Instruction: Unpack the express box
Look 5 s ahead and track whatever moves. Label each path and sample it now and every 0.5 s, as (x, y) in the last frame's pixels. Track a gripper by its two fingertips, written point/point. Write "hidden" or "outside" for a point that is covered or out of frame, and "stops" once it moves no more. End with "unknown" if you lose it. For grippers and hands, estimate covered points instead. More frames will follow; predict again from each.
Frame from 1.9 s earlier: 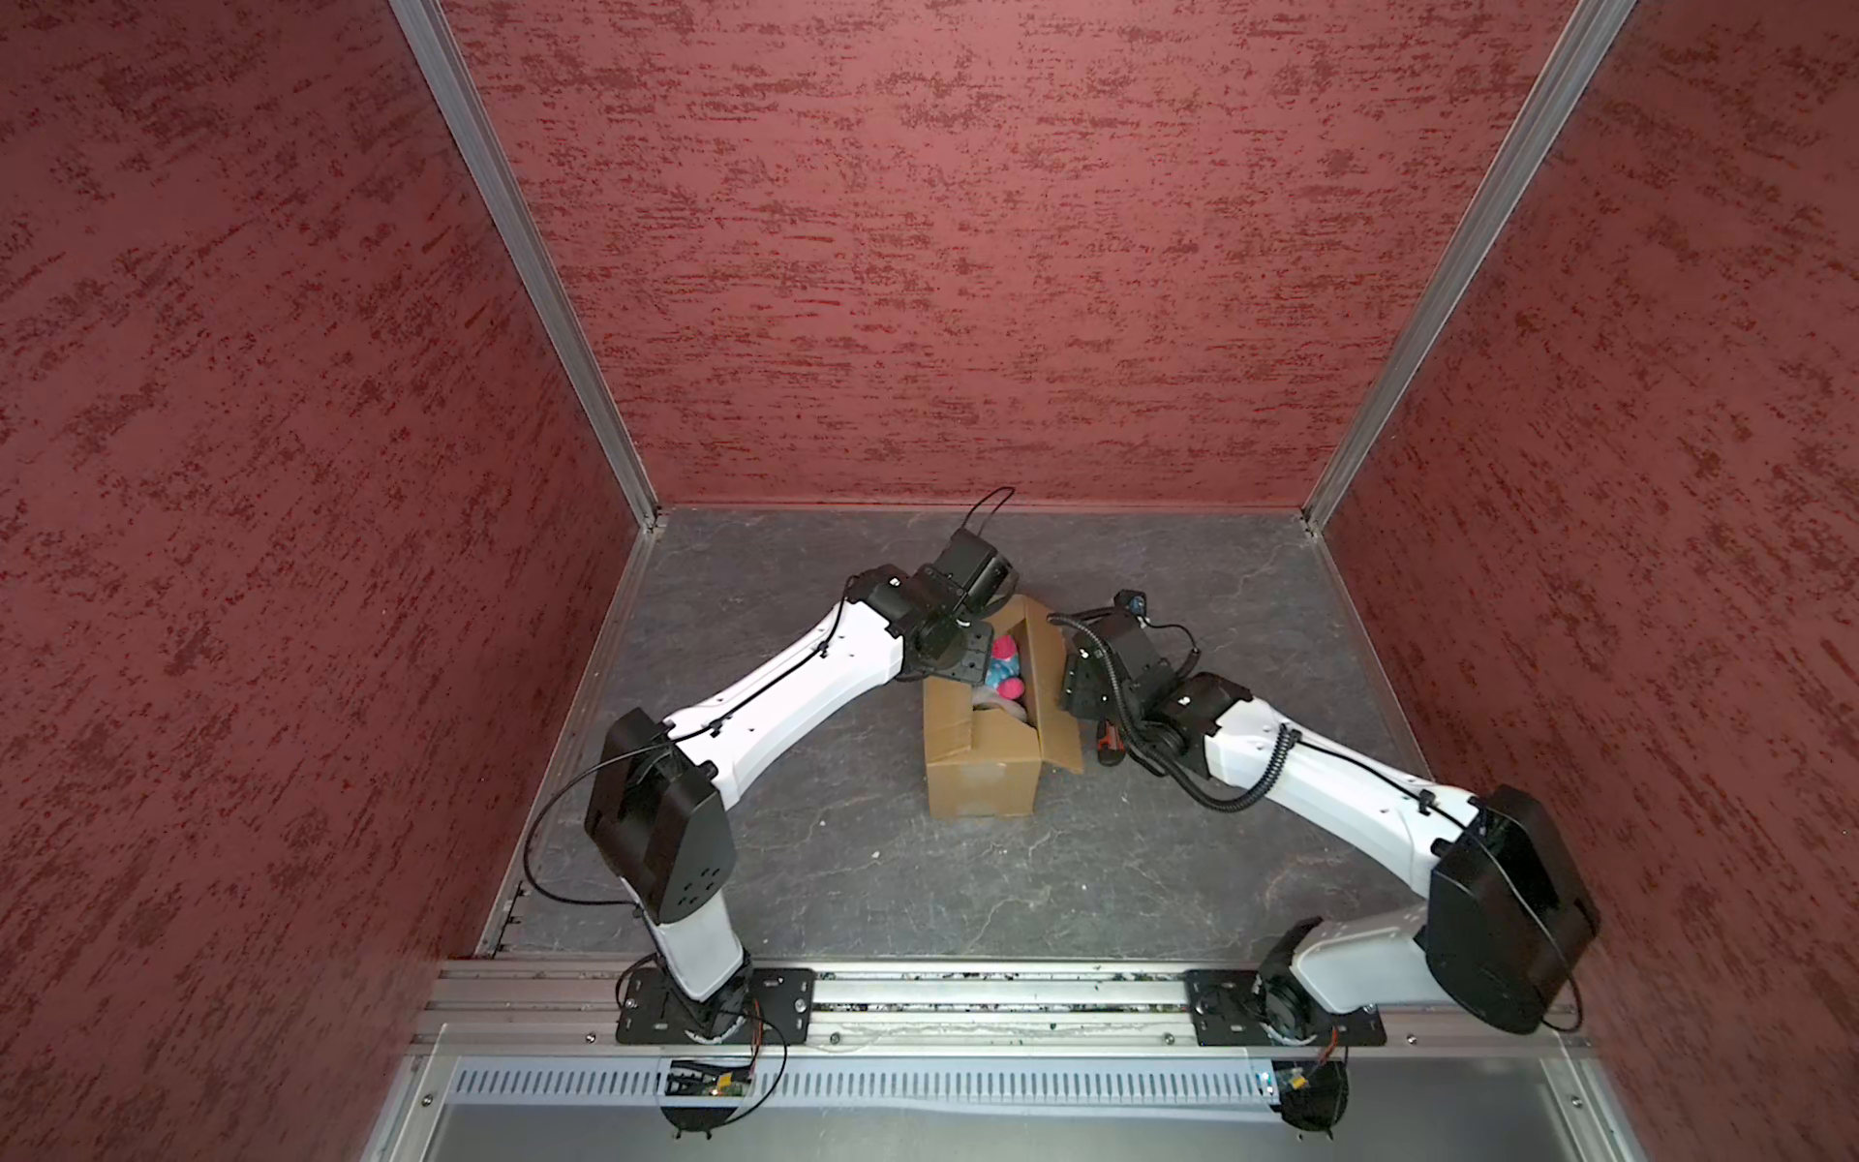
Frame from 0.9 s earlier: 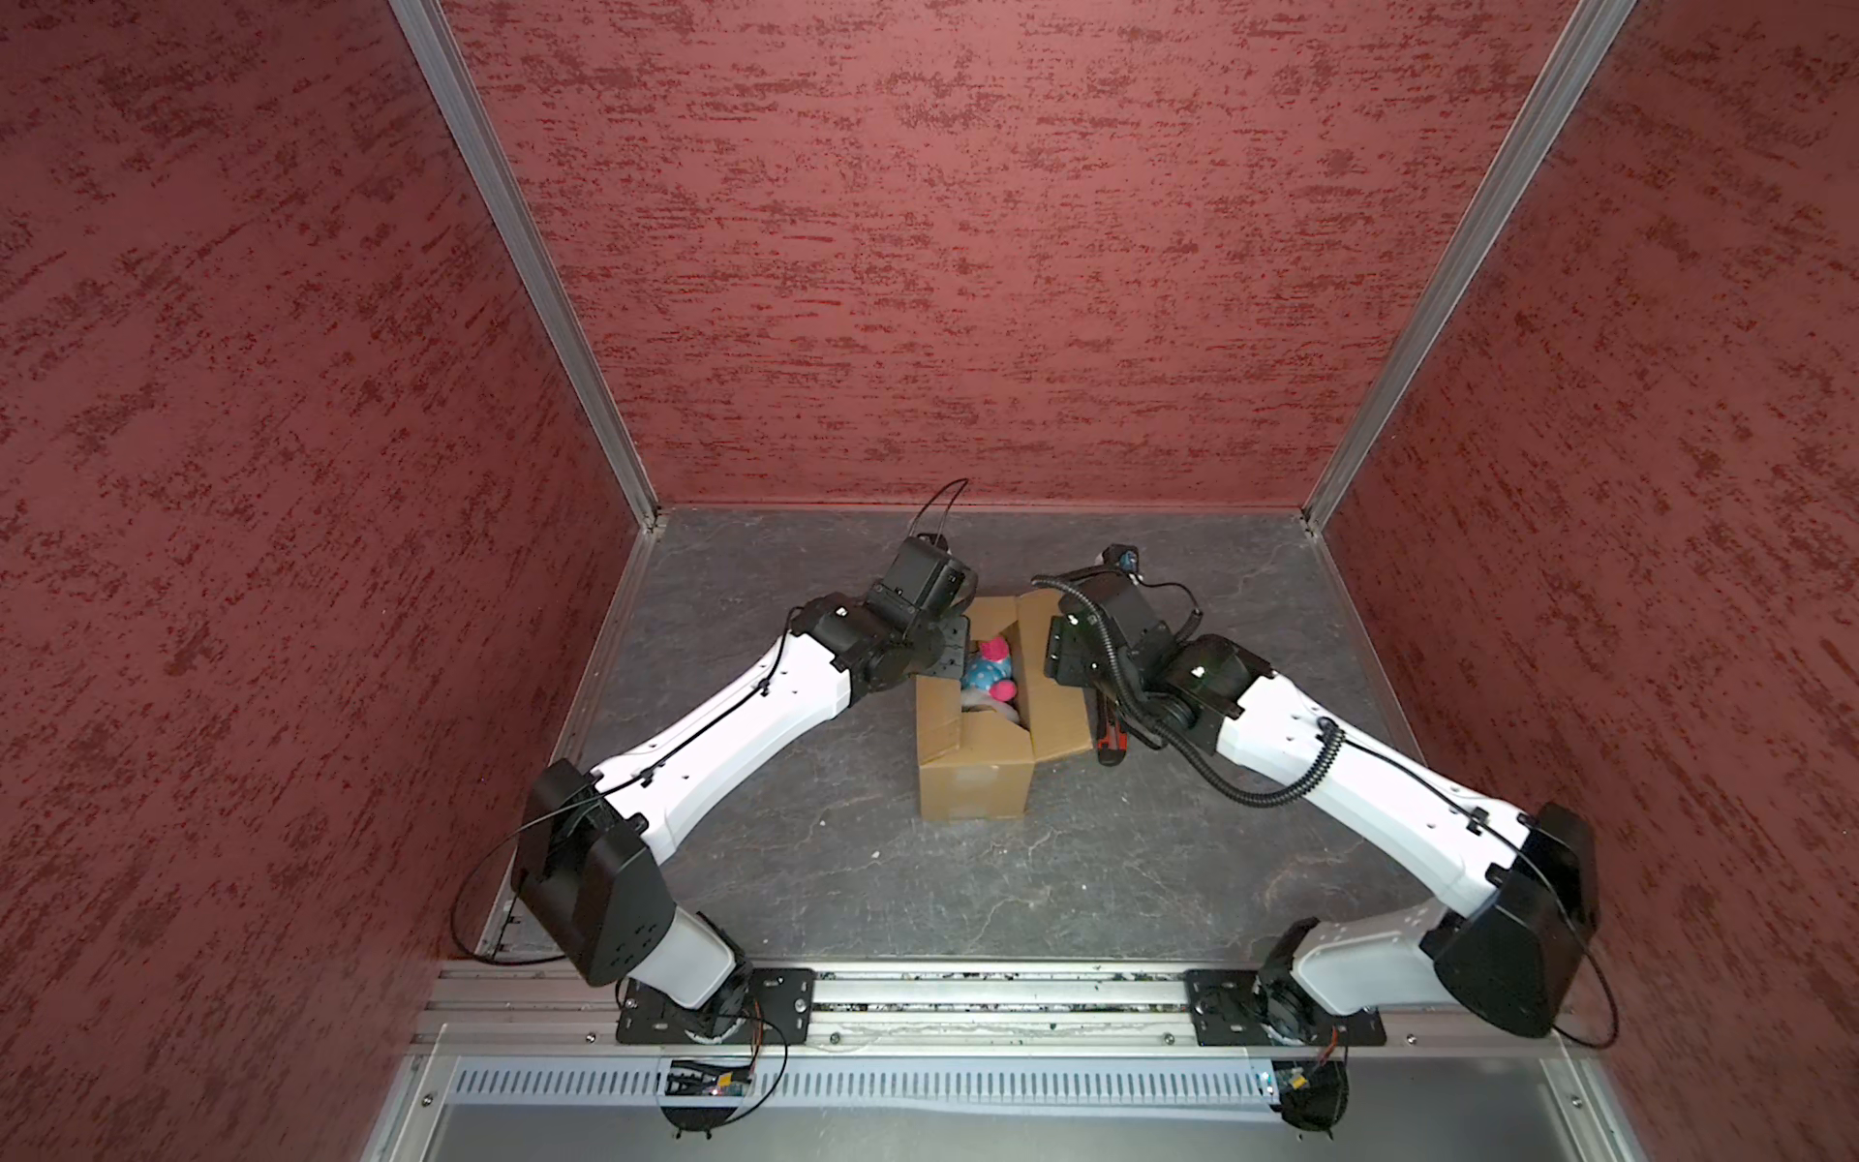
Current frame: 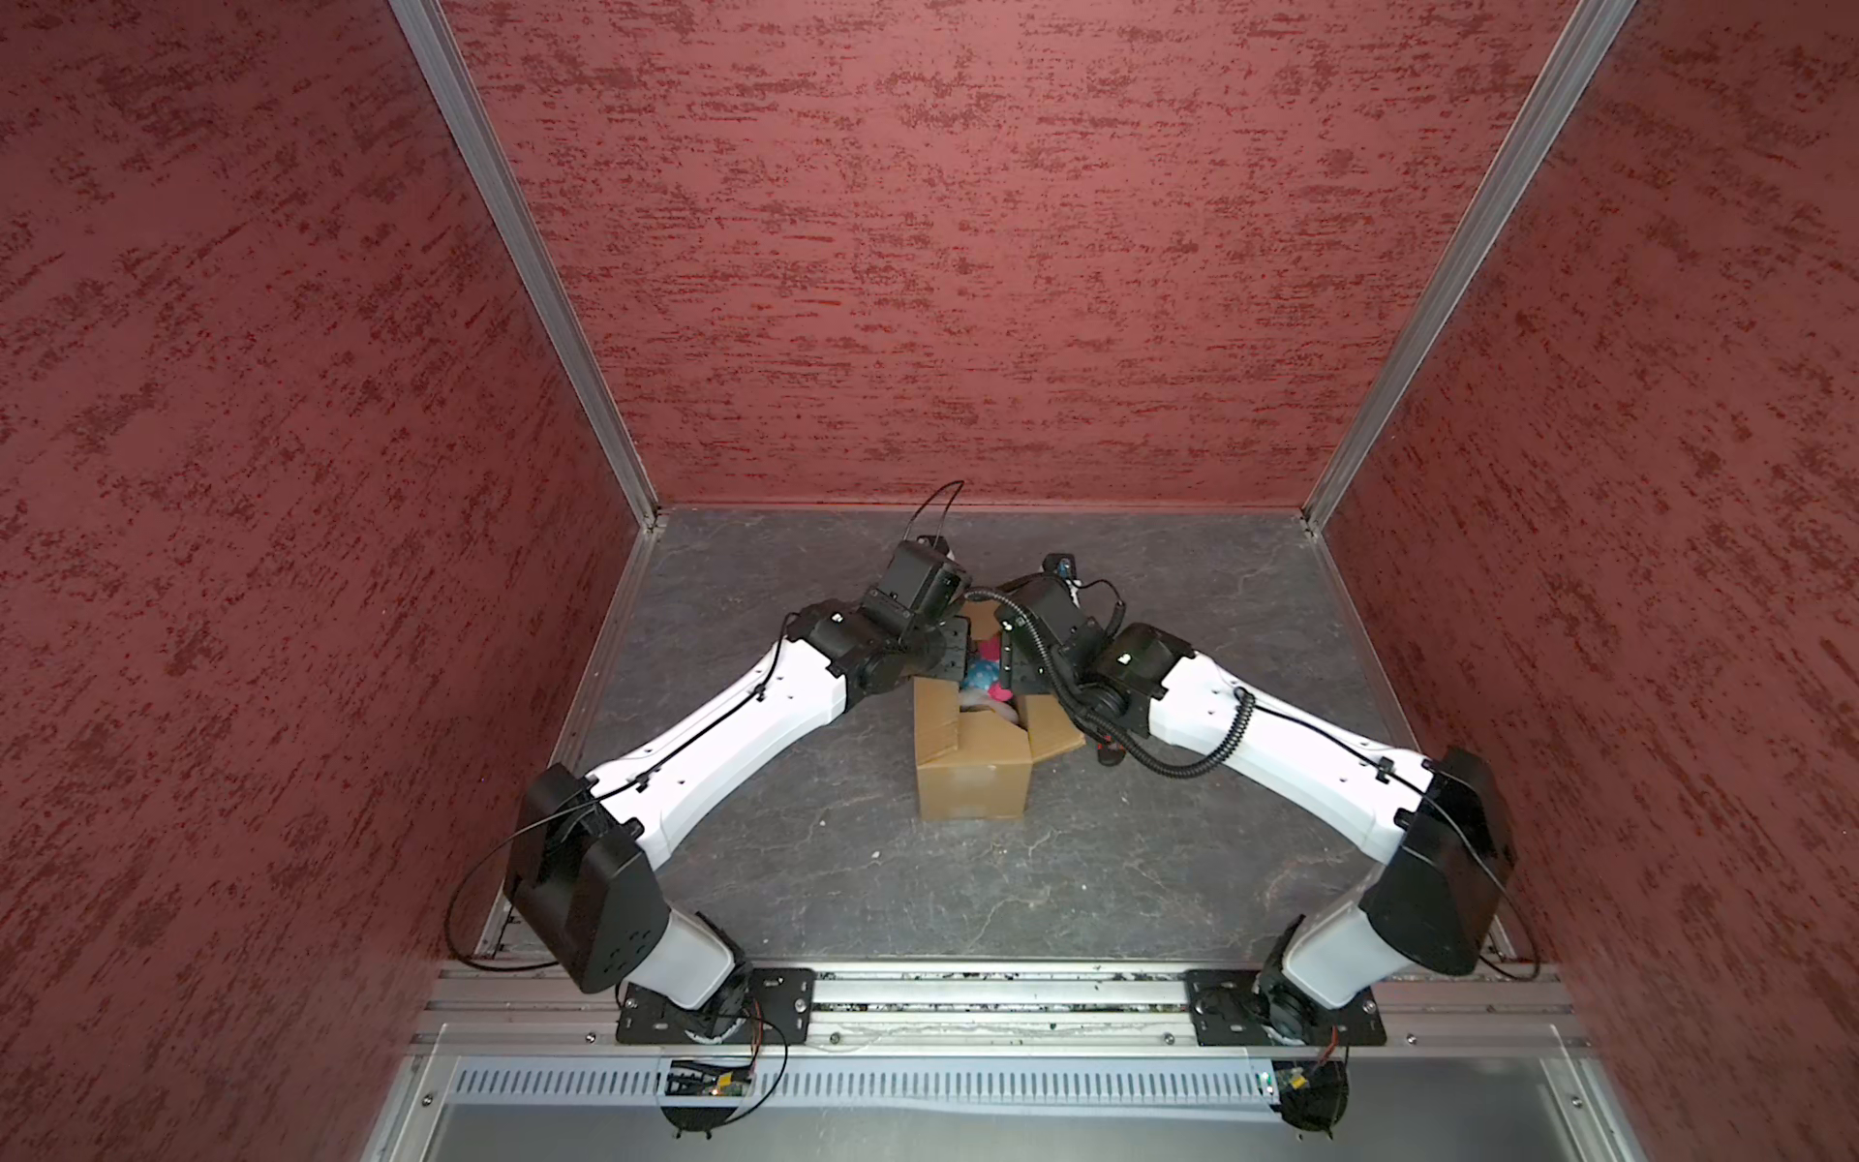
brown cardboard box: (982, 718) (982, 718) (985, 718) (982, 718) (973, 715) (963, 713) (945, 711) (924, 709) (913, 708) stops
pink, blue and white plush toy: (985, 691) (985, 691) (985, 691) (985, 691) (975, 691) (963, 691) (949, 690) (933, 687) (924, 687) stops
robot's left gripper: (932, 640)/(966, 644) (931, 639)/(970, 643) (926, 641)/(973, 648) (911, 639)/(958, 648) (887, 628)/(936, 635) (845, 646)/(894, 649) (835, 673)/(879, 672) (817, 687)/(860, 681) (812, 693)/(859, 682) (805, 646)/(859, 635) (784, 684)/(827, 675)

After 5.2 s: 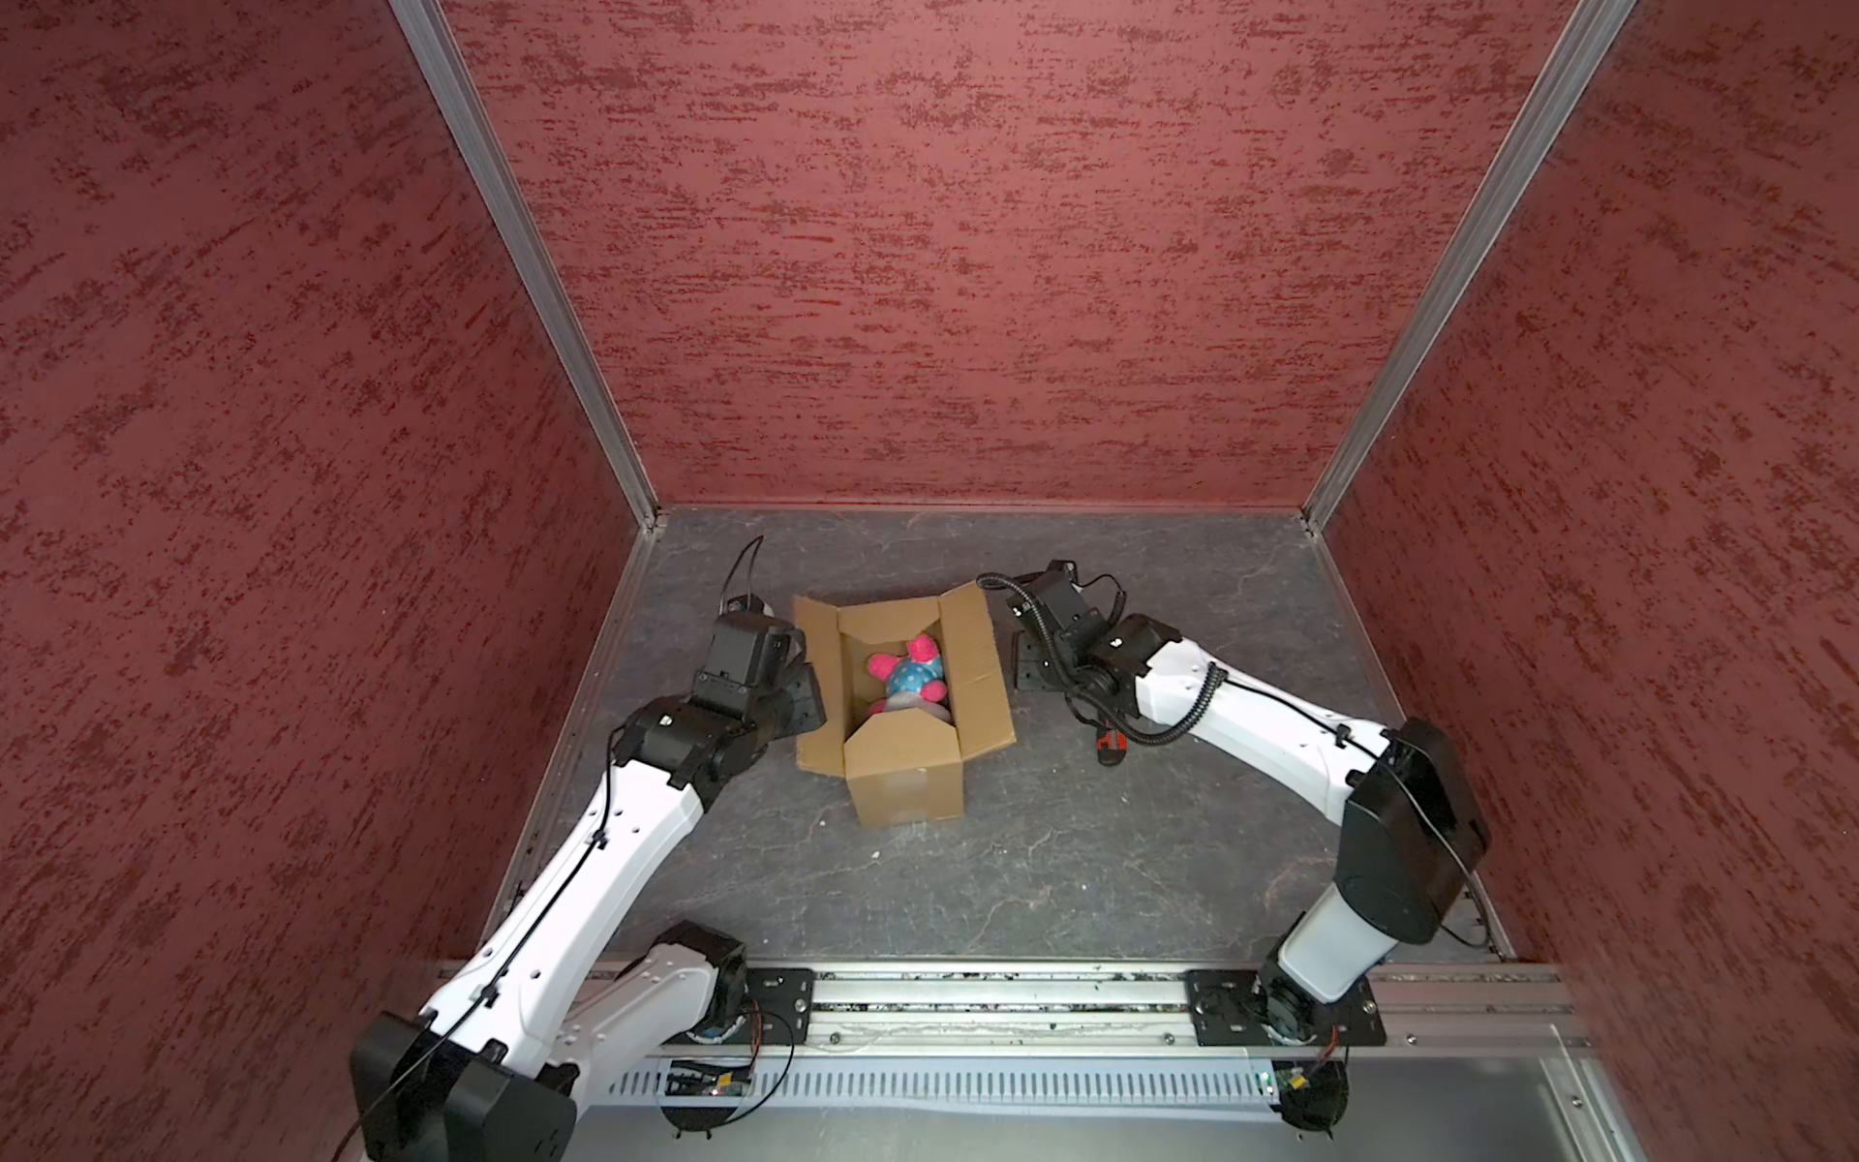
brown cardboard box: (906, 706) (906, 706) (912, 707) (915, 710) (914, 712) (914, 712) (930, 706) (952, 691) stops
pink, blue and white plush toy: (912, 691) (912, 691) (914, 691) (918, 691) (917, 691) (917, 689) (922, 688) (938, 683) stops
robot's left gripper: (773, 697)/(815, 687) (773, 721)/(811, 709) (787, 710)/(824, 697) (795, 713)/(829, 699) (811, 723)/(840, 710) (832, 728)/(856, 717) (859, 739)/(880, 730) (892, 750)/(913, 743) (833, 710)/(883, 694) (811, 653)/(884, 655) (863, 610)/(933, 637)
robot's right gripper: (1021, 655)/(1064, 657) (1022, 652)/(1065, 654) (1013, 593)/(1062, 590) (990, 637)/(1036, 629) (975, 655)/(1019, 650) (957, 650)/(998, 647) (961, 640)/(1000, 637) (977, 604)/(1017, 600) (1029, 581)/(1077, 578) (1054, 637)/(1106, 638) (1054, 654)/(1106, 659)

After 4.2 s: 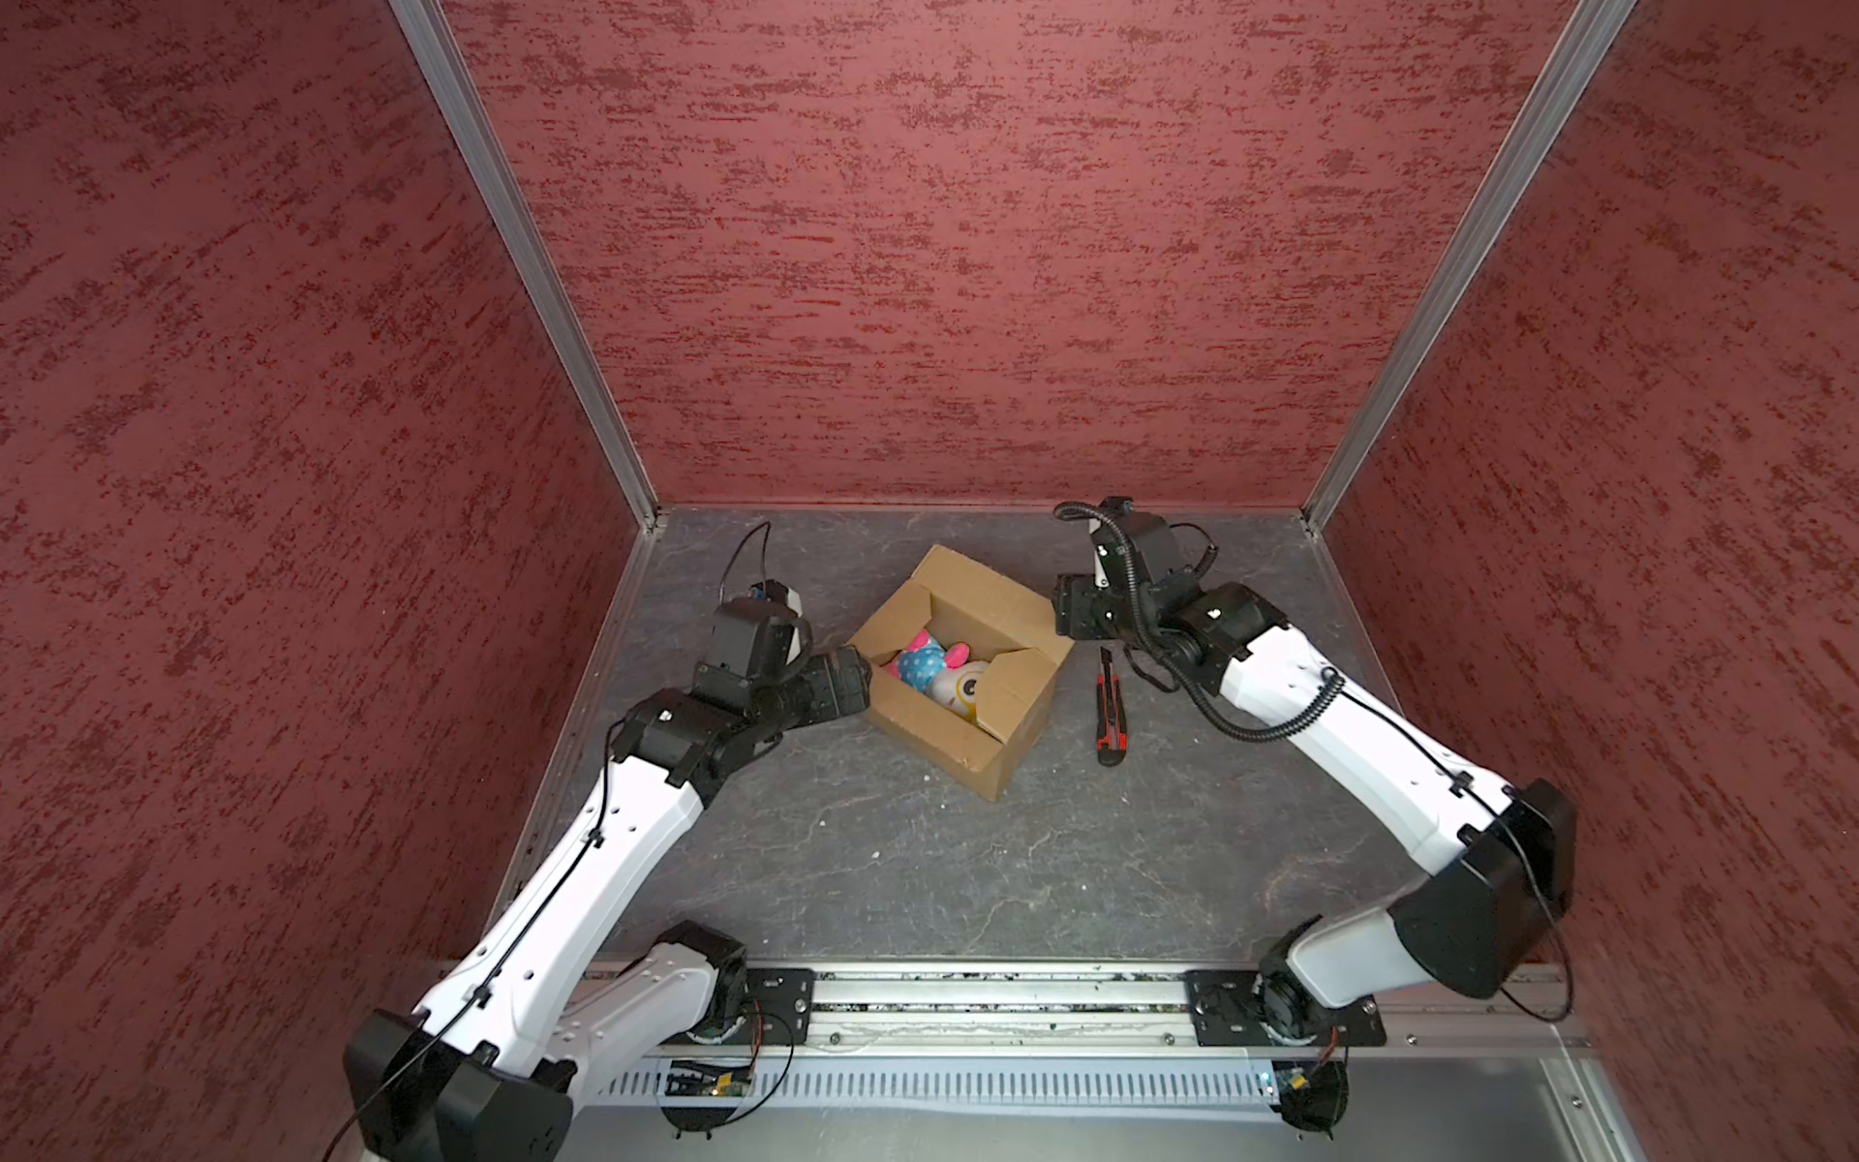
robot's left gripper: (798, 687)/(869, 671) (825, 647)/(897, 656) (875, 605)/(940, 640) (865, 610)/(924, 653) (860, 598)/(898, 622) (856, 598)/(878, 607) (862, 595)/(873, 598) (884, 610)/(894, 610) (862, 649)/(871, 647) (849, 677)/(857, 673) (855, 682)/(864, 678)
robot's right gripper: (1054, 596)/(1104, 595) (1052, 646)/(1104, 649) (1061, 658)/(1114, 664) (1066, 666)/(1118, 673) (1059, 668)/(1111, 674) (1055, 671)/(1107, 677) (1055, 672)/(1106, 678) (1053, 650)/(1105, 657) (1018, 632)/(1077, 636) (987, 664)/(1051, 659) (1002, 681)/(1065, 670)

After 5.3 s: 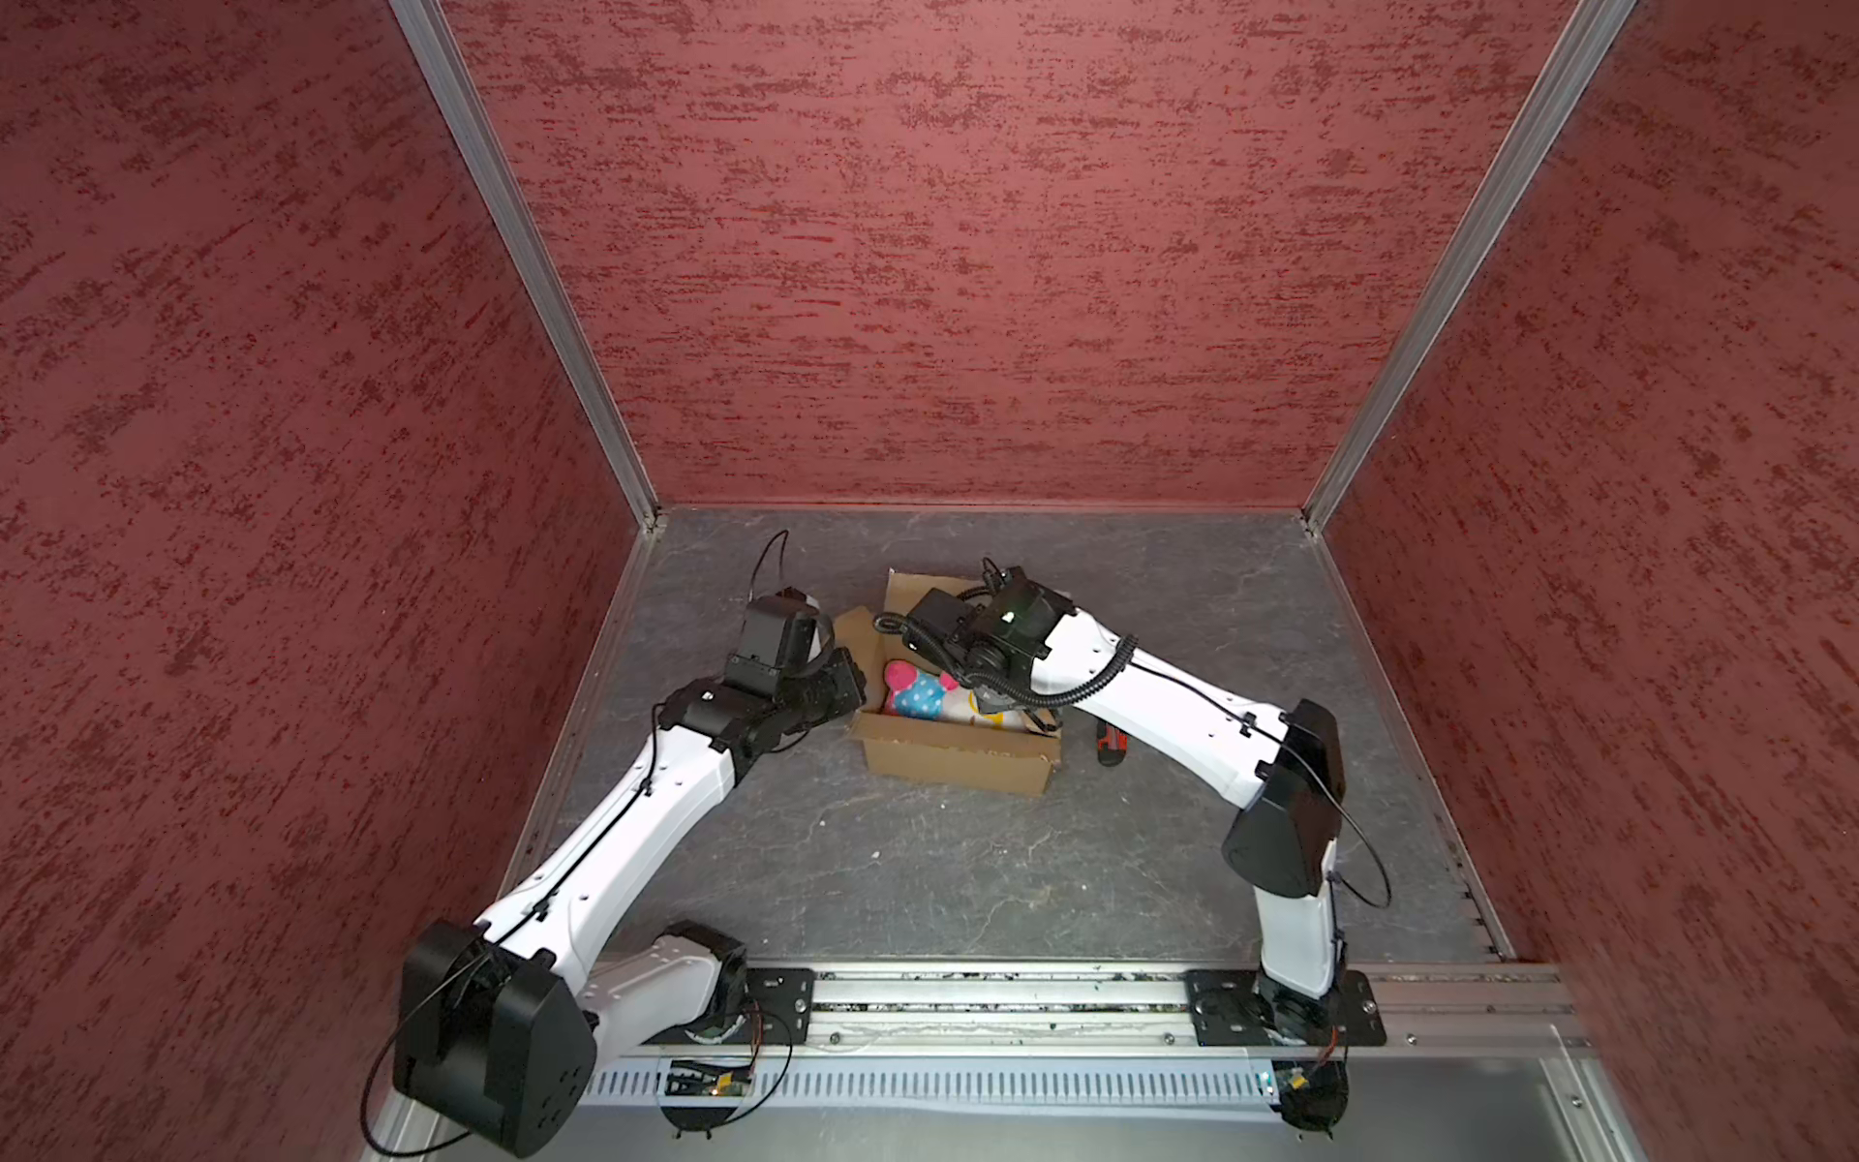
robot's left gripper: (854, 682)/(862, 679) (852, 682)/(862, 678) (838, 697)/(867, 684) (828, 705)/(863, 686) (818, 661)/(859, 642) (807, 663)/(851, 645) (787, 680)/(830, 660) (792, 705)/(832, 683) (808, 705)/(845, 684) (801, 672)/(838, 650) (784, 646)/(826, 620)
robot's right gripper: (1013, 680)/(1076, 669) (1074, 680)/(1142, 676) (1084, 686)/(1151, 689) (1076, 687)/(1141, 691) (1074, 684)/(1138, 690) (1072, 685)/(1135, 691) (1071, 686)/(1134, 691) (1063, 689)/(1125, 694) (1051, 695)/(1110, 703) (1059, 676)/(1119, 686) (1094, 663)/(1159, 677)

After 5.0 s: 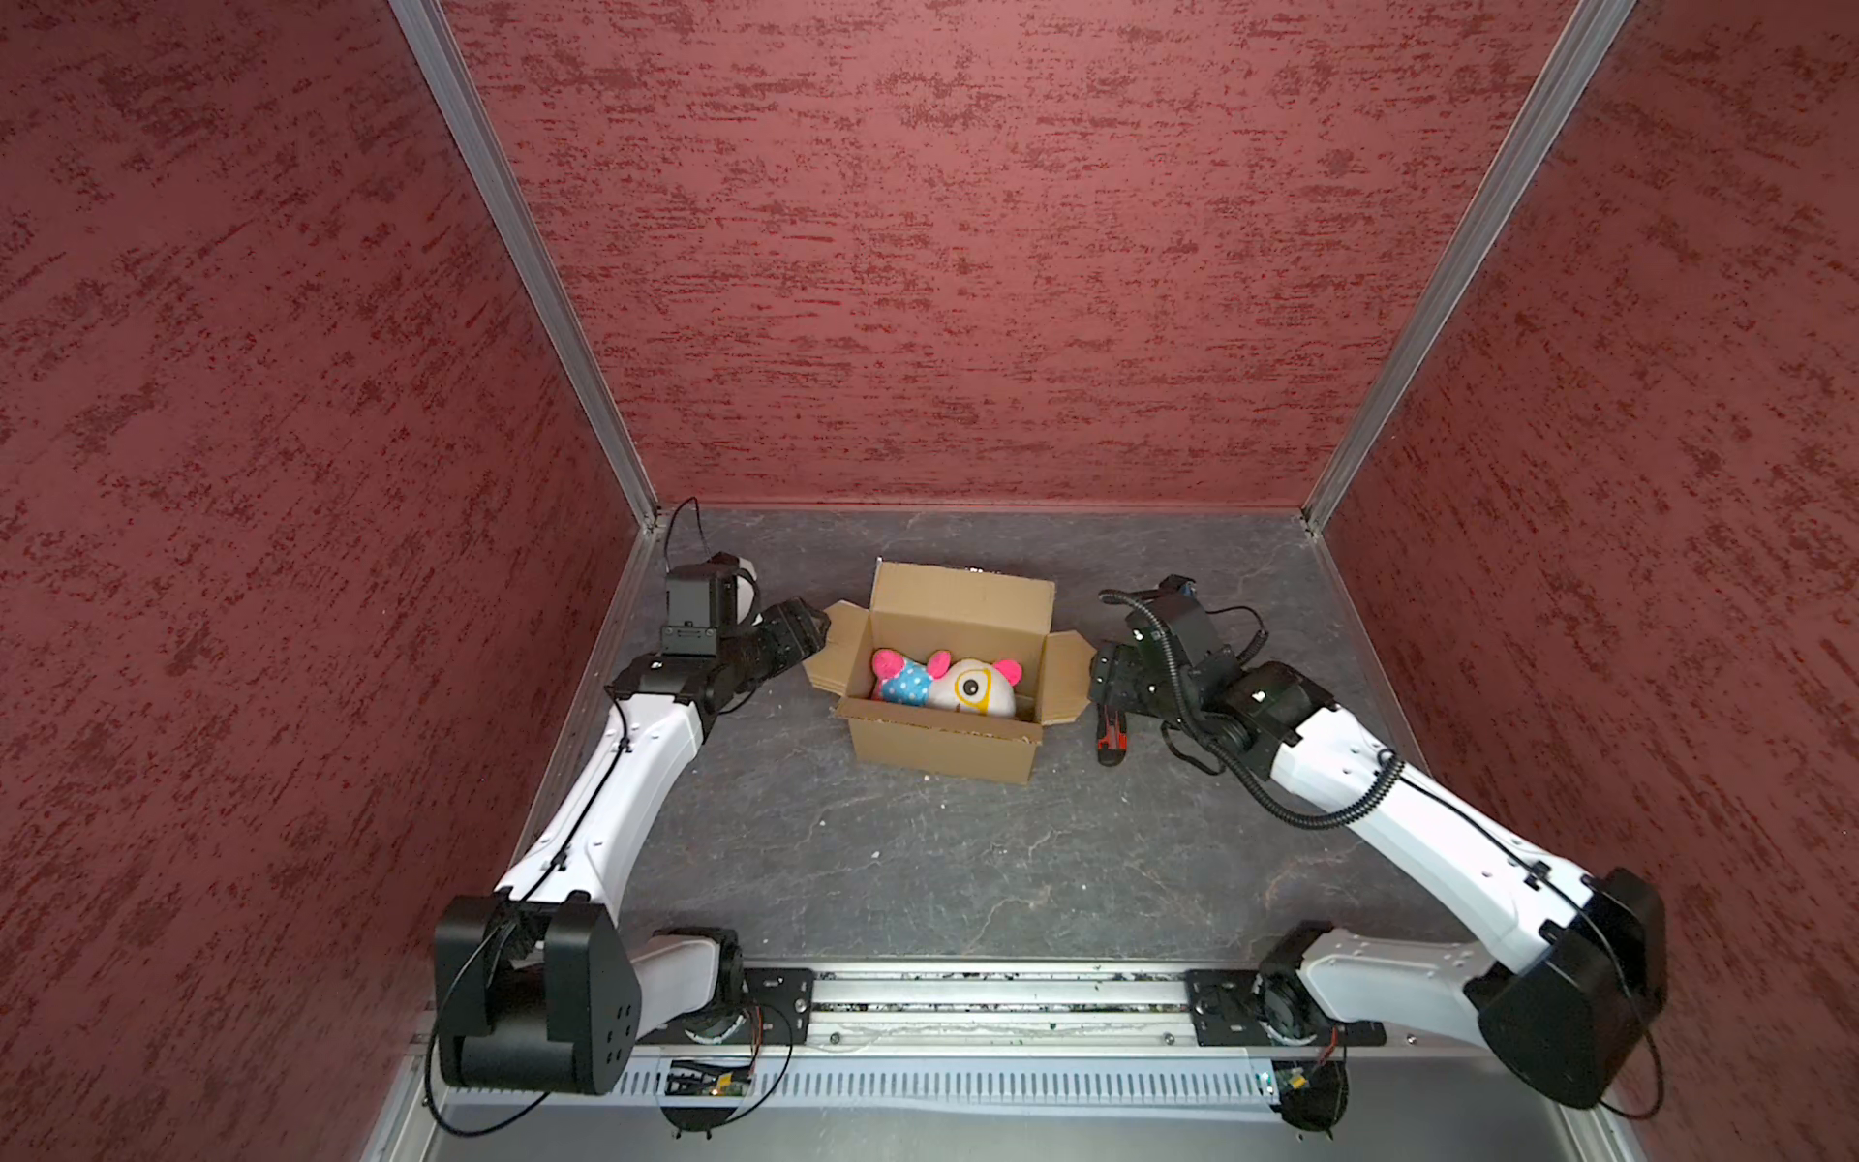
robot's left gripper: (784, 646)/(826, 620) (753, 642)/(815, 609) (730, 688)/(799, 651) (753, 787)/(821, 744) (791, 821)/(856, 777) (820, 779)/(879, 737) (812, 758)/(868, 716) (821, 747)/(875, 708) (839, 722)/(891, 686) (841, 723)/(892, 687) (814, 718)/(863, 678)
robot's right gripper: (1094, 663)/(1159, 677) (1096, 638)/(1167, 652) (1091, 607)/(1155, 619) (1085, 573)/(1140, 587) (1061, 573)/(1110, 582) (1050, 597)/(1095, 603) (1032, 618)/(1078, 619) (1023, 649)/(1069, 648) (1021, 682)/(1070, 681) (1027, 681)/(1079, 683) (1047, 688)/(1105, 692)

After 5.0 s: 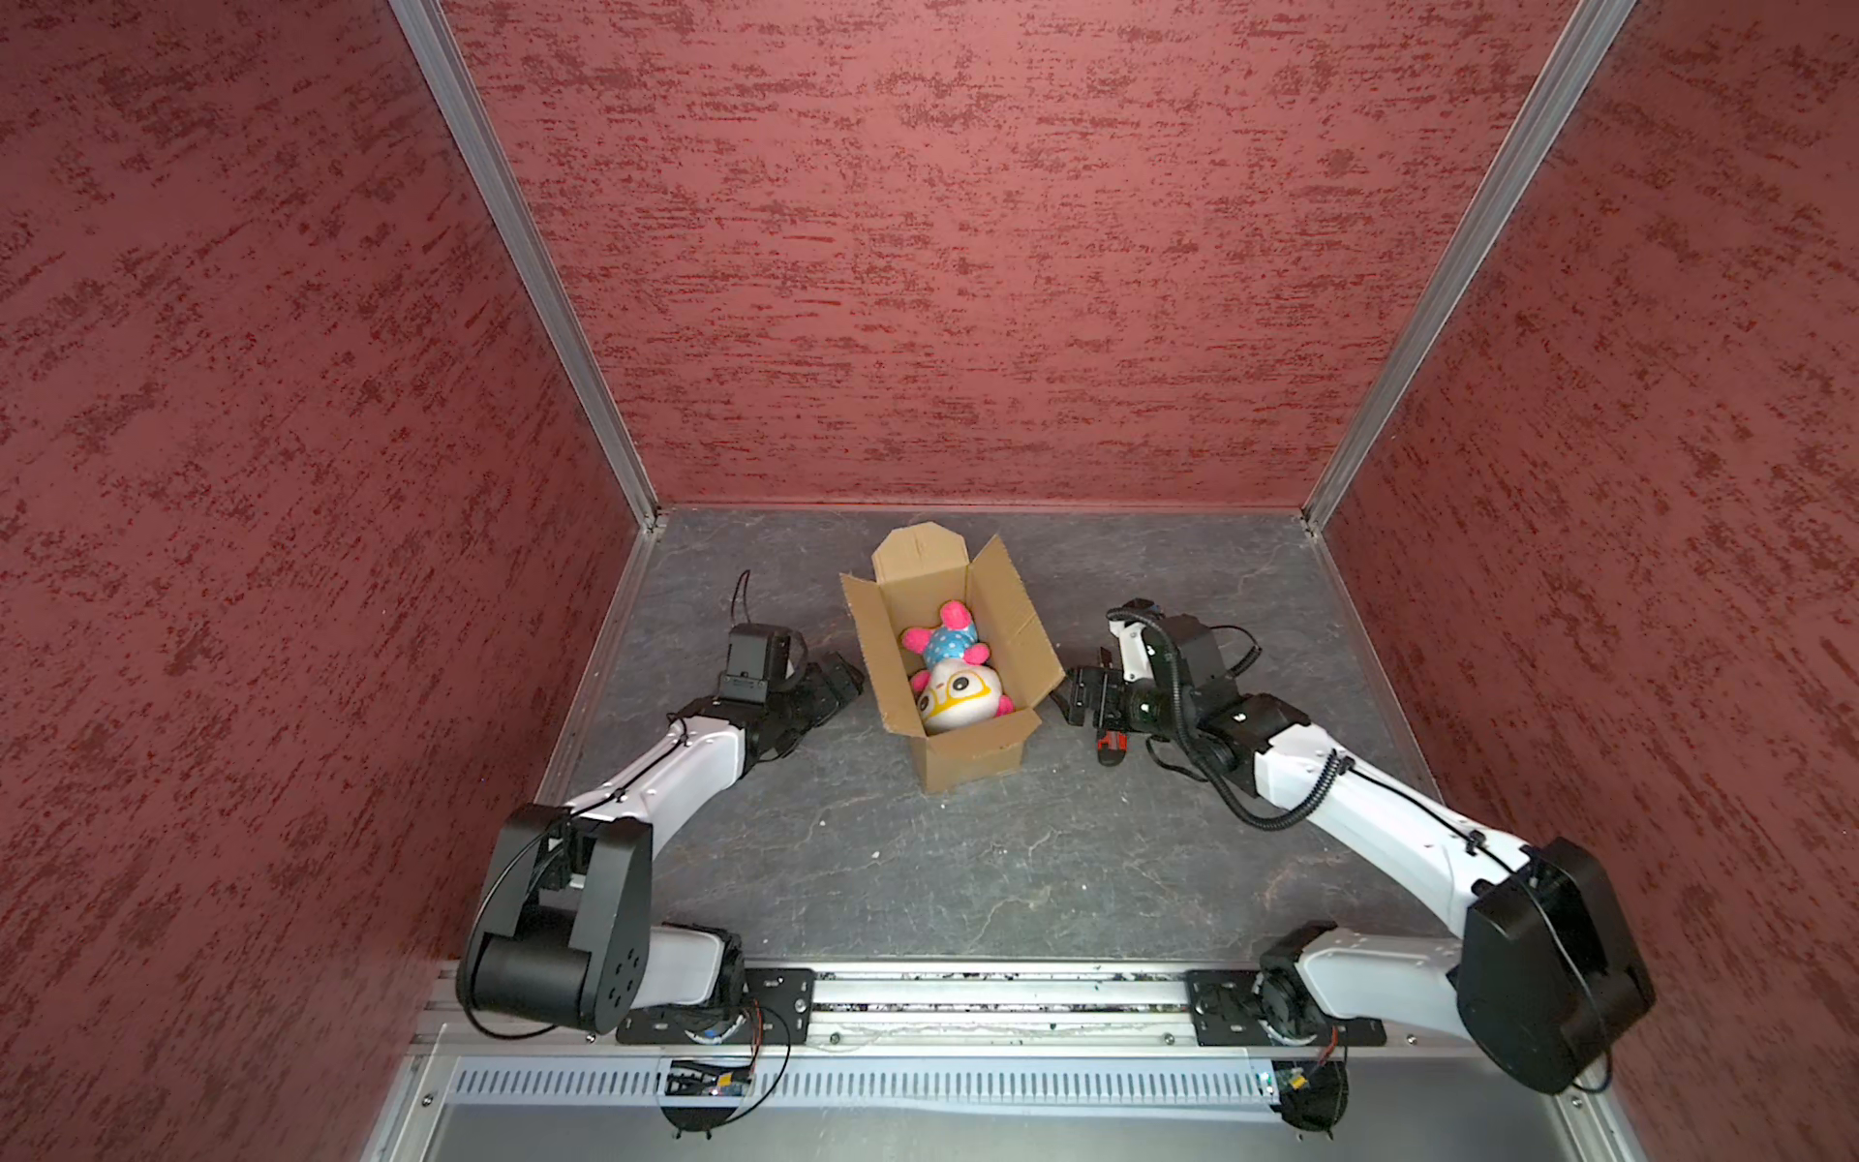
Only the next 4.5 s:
robot's left gripper: (812, 718)/(860, 677) (793, 671)/(841, 630) (786, 658)/(835, 617) (788, 651)/(838, 612) (802, 653)/(851, 616) (830, 666)/(878, 631) (838, 667)/(885, 633) (840, 679)/(887, 645) stops
robot's right gripper: (1049, 689)/(1107, 693) (1099, 637)/(1168, 649) (1094, 537)/(1168, 545) (1010, 520)/(1086, 518) (945, 561)/(1019, 552) (915, 598)/(981, 591) (923, 645)/(984, 640) (926, 669)/(988, 663) (930, 676)/(995, 671) (927, 685)/(992, 679)

